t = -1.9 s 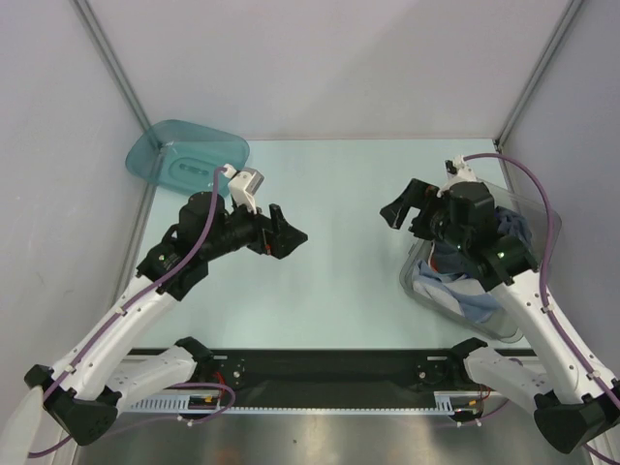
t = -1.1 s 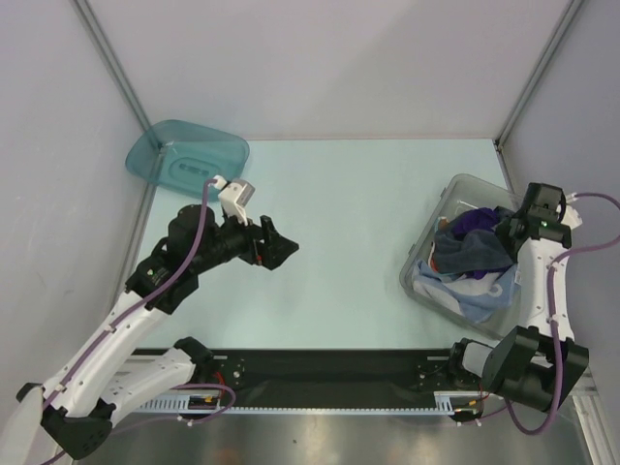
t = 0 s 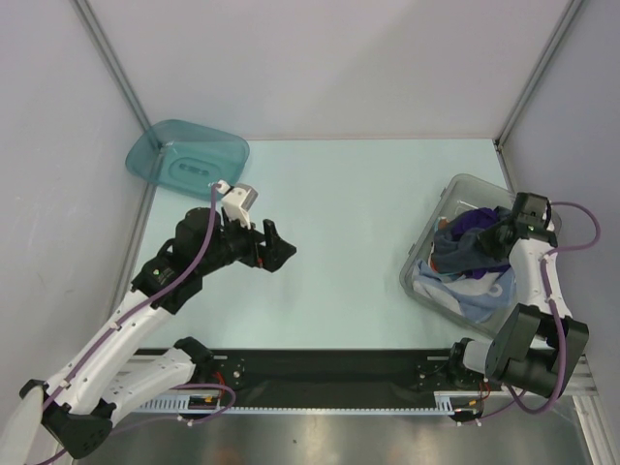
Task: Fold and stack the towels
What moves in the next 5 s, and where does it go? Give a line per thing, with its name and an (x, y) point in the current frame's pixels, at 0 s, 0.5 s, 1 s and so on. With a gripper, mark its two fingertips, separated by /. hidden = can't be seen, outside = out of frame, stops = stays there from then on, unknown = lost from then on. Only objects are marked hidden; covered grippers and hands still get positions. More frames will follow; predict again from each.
dark grey-blue towel: (472, 248) (438, 185) (358, 240) (325, 264) (325, 264) (325, 264) (320, 250) (306, 256) stops
robot's left gripper: (267, 237)/(295, 248) (250, 215)/(282, 219) (221, 216)/(252, 210) (250, 220)/(275, 212) (263, 210)/(283, 203) (279, 212)/(280, 212) (262, 193)/(262, 193) (214, 243)/(239, 236) (274, 195)/(291, 199) (295, 202)/(310, 204) (276, 192)/(293, 189)
robot's right gripper: (477, 244)/(477, 244) (421, 134)/(421, 134) (325, 271)/(330, 270) (349, 204)/(360, 205) (355, 212)/(369, 212) (359, 217)/(371, 219) (359, 196)/(359, 196) (333, 199)/(333, 199) (318, 208)/(318, 208) (334, 185)/(347, 186) (352, 237)/(361, 231)

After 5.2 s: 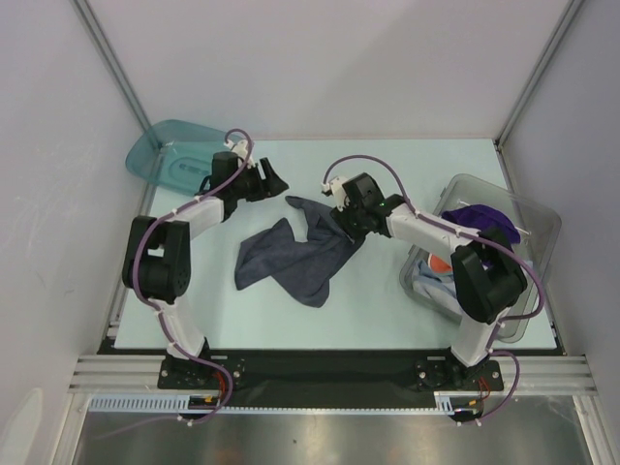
dark grey-blue towel: (301, 254) (301, 254) (301, 254) (301, 254) (309, 245) (312, 243) (312, 243) (318, 214) (304, 165) (316, 194) (318, 221)
robot's left gripper: (270, 191)/(287, 186) (270, 195)/(287, 189) (271, 195)/(288, 189) (270, 191)/(287, 185) (275, 187)/(292, 183) (291, 180)/(307, 178) (308, 187)/(316, 186) (310, 164)/(310, 164) (242, 73)/(242, 73) (223, 148)/(223, 148) (202, 141)/(202, 141)
robot's right gripper: (347, 235)/(355, 229) (344, 234)/(351, 227) (344, 240)/(349, 234) (360, 220)/(360, 220) (384, 205)/(384, 205) (391, 206)/(391, 206) (389, 205)/(389, 205) (390, 182)/(390, 182) (398, 90)/(398, 90) (435, 156)/(435, 156) (448, 145)/(448, 145)

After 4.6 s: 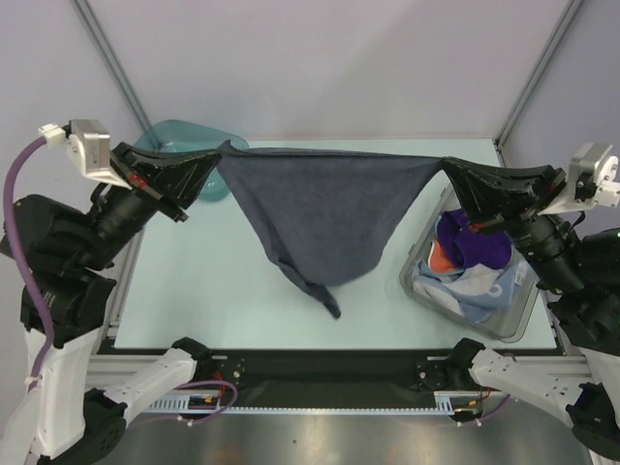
dark grey-blue towel: (325, 208) (315, 225) (314, 219) (311, 203) (315, 203) (319, 221) (326, 224) (326, 203) (316, 192) (314, 196) (313, 213)
robot's left gripper: (220, 147)/(220, 147) (213, 133)/(213, 133) (262, 114)/(262, 114) (262, 100)/(262, 100) (250, 113)/(250, 113) (203, 175)/(203, 175) (235, 98)/(235, 98) (267, 92)/(267, 92) (267, 94)/(267, 94) (257, 94)/(257, 94) (260, 148)/(260, 148)
robot's right gripper: (442, 155)/(442, 155) (434, 130)/(434, 130) (393, 107)/(393, 107) (375, 102)/(375, 102) (375, 108)/(375, 108) (442, 169)/(442, 169) (430, 90)/(430, 90) (388, 98)/(388, 98) (374, 97)/(374, 97) (368, 94)/(368, 94) (368, 145)/(368, 145)

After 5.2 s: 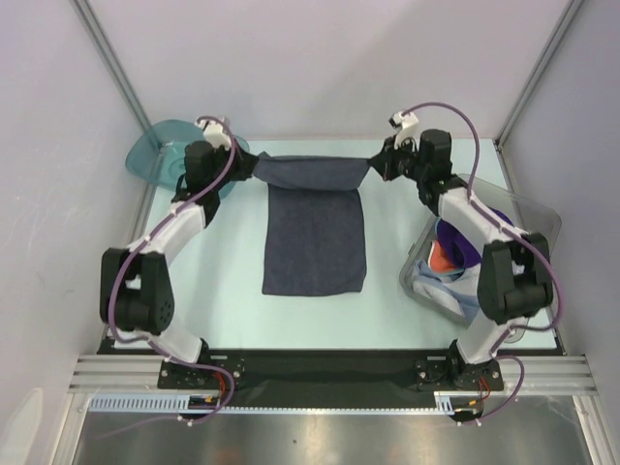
dark grey-blue towel: (314, 225) (314, 240) (314, 242) (315, 242) (314, 243) (311, 243) (308, 244) (306, 247) stops
robot's left gripper: (257, 158)/(257, 158) (260, 214)/(260, 214) (251, 254)/(265, 250) (255, 252)/(269, 247) (265, 270)/(279, 265) (266, 281)/(277, 278) (259, 281)/(259, 281) (253, 281)/(253, 281) (252, 283)/(252, 283) (245, 282)/(264, 277) (252, 272)/(268, 269)
robot's right gripper: (370, 161)/(370, 161) (369, 220)/(369, 220) (365, 255)/(367, 253) (364, 248)/(371, 247) (362, 263)/(371, 264) (360, 274)/(369, 276) (353, 290)/(363, 291) (335, 298)/(344, 296) (350, 297)/(350, 297) (357, 302)/(364, 300) (355, 277)/(361, 279)

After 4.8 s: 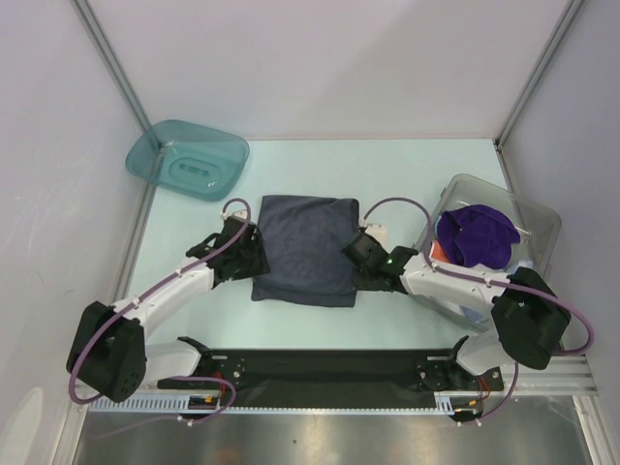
robot's left gripper: (251, 272)/(268, 268) (251, 275)/(266, 271) (254, 276)/(257, 276) (255, 276)/(255, 276) (254, 275)/(254, 275) (252, 276)/(252, 276) (252, 275)/(252, 275) (252, 258)/(252, 258) (247, 291)/(247, 291) (245, 295)/(250, 294) (249, 220)/(269, 216)
robot's right gripper: (356, 283)/(362, 283) (352, 281)/(358, 282) (351, 283)/(357, 285) (354, 287)/(356, 288) (350, 289)/(357, 291) (357, 287)/(358, 287) (357, 286)/(357, 286) (355, 268)/(355, 268) (359, 298)/(359, 298) (356, 301)/(358, 302) (357, 237)/(367, 238)

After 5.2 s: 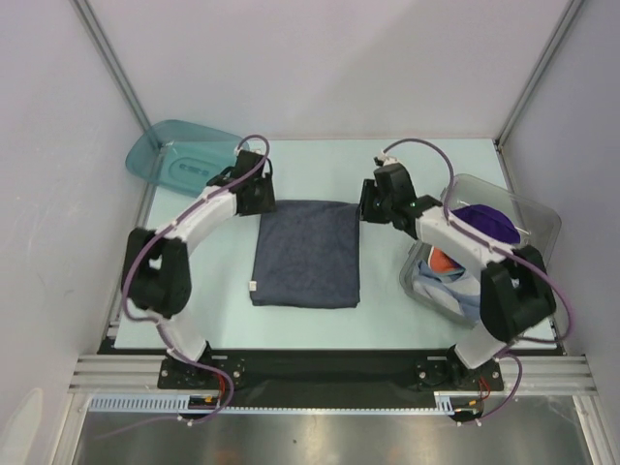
robot's left gripper: (255, 211)/(271, 209) (251, 190)/(266, 189) (255, 198)/(265, 199) (262, 194)/(262, 194) (258, 192)/(268, 194) (262, 194)/(272, 198) (261, 191)/(272, 195) (260, 194)/(270, 198) (267, 200)/(267, 200) (265, 196)/(265, 196) (260, 196)/(268, 199)
robot's right gripper: (358, 213)/(367, 214) (356, 202)/(365, 202) (360, 210)/(366, 210) (364, 206)/(364, 206) (362, 205)/(368, 205) (357, 202)/(363, 201) stops

